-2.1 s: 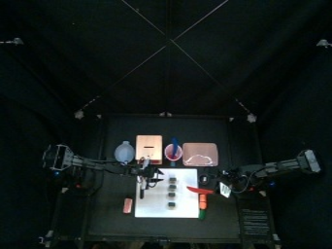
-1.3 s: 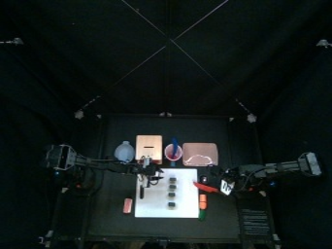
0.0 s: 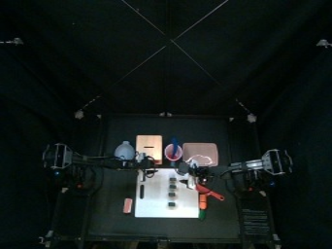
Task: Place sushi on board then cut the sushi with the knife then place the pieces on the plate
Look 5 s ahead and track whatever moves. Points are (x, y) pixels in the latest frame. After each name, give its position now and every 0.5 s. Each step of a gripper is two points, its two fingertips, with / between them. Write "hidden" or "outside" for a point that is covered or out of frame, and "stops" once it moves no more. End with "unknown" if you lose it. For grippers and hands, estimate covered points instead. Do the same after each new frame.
dark sushi roll piece: (173, 180) (173, 180) (173, 180) (175, 178) hidden hidden (191, 158) (191, 158) (191, 158) hidden hidden
dark sushi roll piece: (172, 188) (172, 188) (172, 188) (172, 188) (172, 188) (172, 188) (172, 188) (172, 188) (172, 188) (178, 181) (188, 171)
right gripper: (179, 174)/(178, 181) (172, 176)/(172, 184) (171, 178)/(171, 183) (178, 170)/(178, 175) (187, 158)/(186, 163) (187, 159)/(186, 164) (180, 169)/(179, 176) (173, 179)/(173, 186) (171, 184)/(171, 190) (177, 179)/(177, 183) (187, 168)/(186, 173)

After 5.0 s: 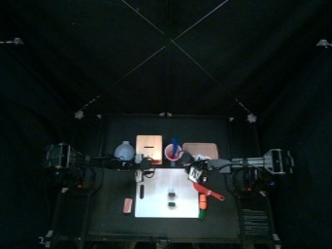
dark sushi roll piece: (188, 171) (196, 160) (201, 155) (200, 156) hidden (200, 156) (200, 156) (200, 156) (200, 156) hidden (200, 156)
dark sushi roll piece: (172, 195) (172, 195) (172, 195) (172, 195) (172, 195) (172, 195) (172, 195) (174, 192) (187, 171) (199, 151) (204, 150)
right gripper: (187, 168)/(186, 173) (196, 157)/(194, 162) (200, 152)/(198, 157) (194, 158)/(191, 164) (181, 173)/(180, 180) (171, 189)/(172, 197) (170, 192)/(171, 198) (173, 189)/(174, 193) (186, 169)/(185, 174) (199, 148)/(197, 153) (202, 149)/(199, 154)

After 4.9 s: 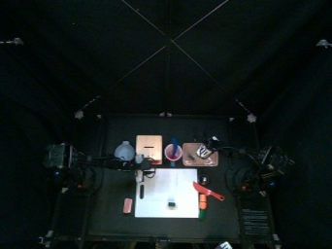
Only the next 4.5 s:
dark sushi roll piece: (172, 205) (172, 205) (172, 205) (172, 205) (172, 205) (172, 204) (189, 177) (197, 169) (205, 162) (209, 157)
right gripper: (204, 148)/(201, 152) (194, 155)/(191, 161) (183, 168)/(182, 174) (172, 196)/(174, 203) (169, 201)/(171, 208) (170, 202)/(172, 207) (188, 175)/(188, 179) (196, 167)/(195, 171) (204, 159)/(202, 163) (209, 154)/(206, 159)

